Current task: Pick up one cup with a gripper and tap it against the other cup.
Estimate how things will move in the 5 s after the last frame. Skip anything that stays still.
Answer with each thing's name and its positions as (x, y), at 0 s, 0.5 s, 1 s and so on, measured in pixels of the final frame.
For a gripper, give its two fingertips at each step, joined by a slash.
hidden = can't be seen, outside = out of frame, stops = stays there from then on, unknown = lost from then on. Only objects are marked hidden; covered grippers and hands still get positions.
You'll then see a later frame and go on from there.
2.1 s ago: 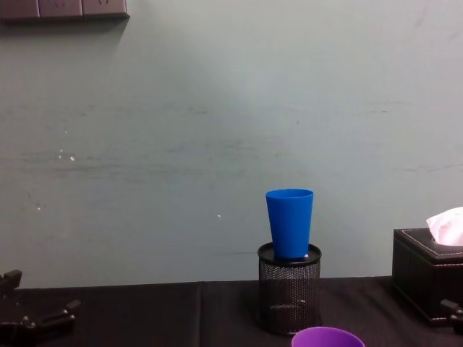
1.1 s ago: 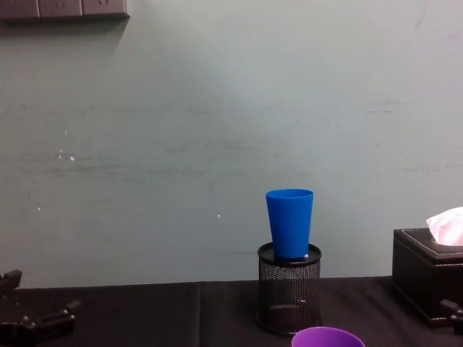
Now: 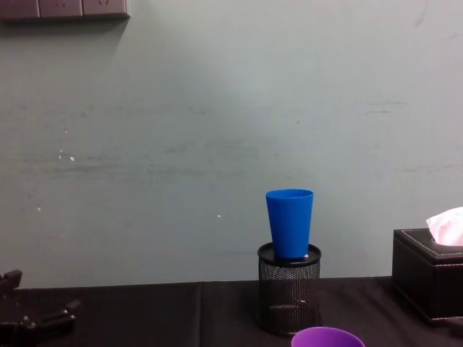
purple plastic cup: (328, 346) (328, 346) (325, 345) (318, 344) (316, 346) (316, 346) (318, 345) (321, 344) (324, 342) (333, 311) (332, 289)
right gripper: outside (358, 346)/(395, 343) (334, 346)/(373, 344) (311, 346)/(351, 341) (296, 346)/(336, 338) (287, 346)/(323, 336) (288, 346)/(321, 338) (289, 346)/(319, 340) (290, 346)/(321, 330) (301, 310)/(328, 285) (301, 285)/(326, 260)

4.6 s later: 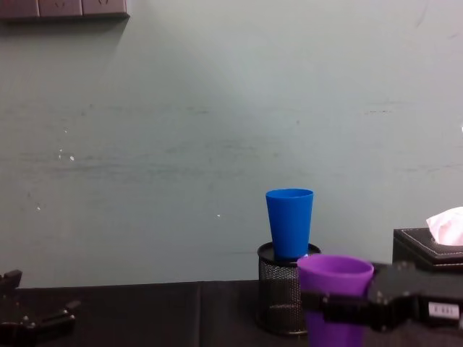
purple plastic cup: (335, 304) (331, 285) (327, 266) (326, 259) stops
right gripper: (304, 301)/(329, 275) (300, 281)/(325, 256) (297, 260)/(320, 237) (295, 252)/(318, 230) stops

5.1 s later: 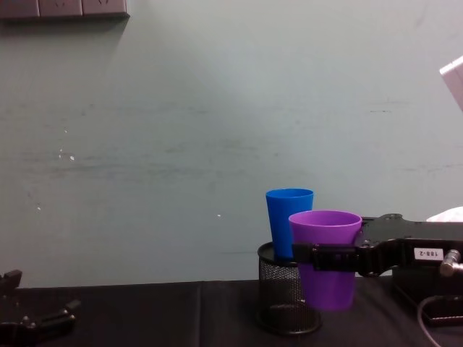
purple plastic cup: (326, 259) (326, 259) (326, 259) (324, 264) (317, 251) (313, 235) (304, 234) (299, 230) (295, 226) (292, 222) (295, 218)
right gripper: (295, 252)/(318, 230) (295, 252)/(318, 230) (295, 252)/(318, 230) (293, 258)/(317, 236) (287, 244)/(310, 224) (284, 229)/(307, 212) (276, 227)/(299, 210) (271, 223)/(294, 207) (267, 218)/(290, 202) (265, 215)/(288, 199) (268, 210)/(291, 195)

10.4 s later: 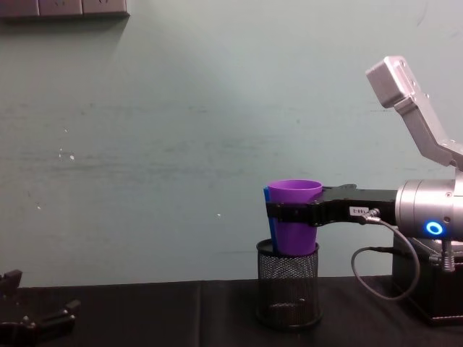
purple plastic cup: (295, 216) (293, 223) (291, 230) (289, 236) (300, 265) (315, 301) (320, 329) (320, 340) (319, 342) stops
right gripper: (268, 210)/(291, 194) (265, 216)/(289, 200) (263, 223)/(286, 207) (260, 230)/(284, 213) (268, 259)/(294, 237) (281, 296)/(309, 270) (286, 334)/(315, 304) (286, 346)/(315, 324) (285, 346)/(314, 330) (285, 346)/(314, 333) (284, 346)/(318, 334)

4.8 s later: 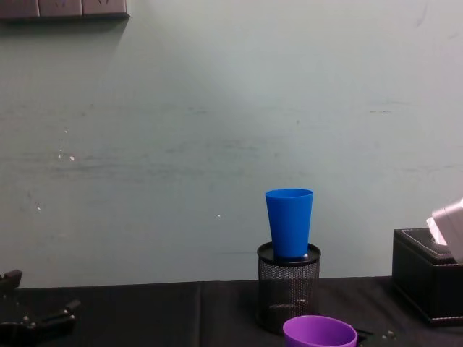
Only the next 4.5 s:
right gripper: (286, 346)/(315, 335) (282, 346)/(323, 332) (279, 346)/(321, 326) (282, 289)/(328, 254) (343, 263)/(399, 242) (362, 289)/(420, 265) stops

